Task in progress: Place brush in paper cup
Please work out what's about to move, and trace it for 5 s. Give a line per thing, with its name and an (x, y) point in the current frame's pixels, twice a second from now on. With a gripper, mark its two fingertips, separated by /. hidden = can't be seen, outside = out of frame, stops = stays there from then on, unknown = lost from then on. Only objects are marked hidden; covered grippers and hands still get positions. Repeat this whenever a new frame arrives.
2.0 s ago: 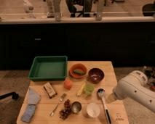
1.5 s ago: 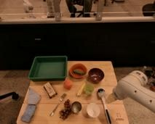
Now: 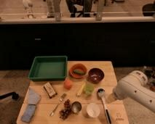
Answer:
robot's right gripper: (122, 93)/(107, 102) (122, 93)/(107, 102) (124, 94)/(108, 103) (128, 98)/(111, 106) (131, 104)/(113, 111) (132, 109)/(114, 117) (126, 109)/(110, 118) (124, 110)/(108, 120) (123, 112)/(106, 121) (122, 112)/(105, 122) (120, 114)/(104, 123)

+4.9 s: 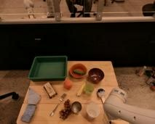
robot's right gripper: (121, 113)/(104, 123) (121, 115)/(103, 122) (120, 115)/(103, 123) (119, 116)/(102, 123) (118, 116)/(102, 123) (118, 116)/outside (117, 116)/outside (116, 116)/(101, 123) (116, 117)/(100, 123) (113, 118)/(103, 122) (110, 120)/(108, 120)

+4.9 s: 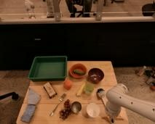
white and black dish brush: (106, 106) (102, 106) (103, 105) (105, 105) (107, 103) (109, 101) (111, 100) (113, 100) (113, 100) (113, 100) (113, 98)
robot's right gripper: (110, 119)/(107, 121) (109, 119)/(108, 120) (110, 119)/(109, 119) (110, 119)/(109, 119) (114, 114)/(113, 114) (116, 113)/(115, 113) (119, 111)/(118, 111) (121, 108)/(120, 109) (121, 105)/(120, 106) (120, 103)/(119, 104) (119, 101)/(117, 101)

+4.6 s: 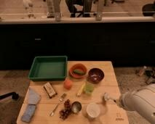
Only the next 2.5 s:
white and black dish brush: (113, 100) (113, 98) (112, 96) (112, 95) (112, 97) (112, 98)
robot's right gripper: (120, 103)/(119, 103) (118, 100)/(117, 101) (117, 97)/(116, 97) (118, 96)/(117, 97) (120, 98)/(118, 99) (120, 100)/(119, 101)

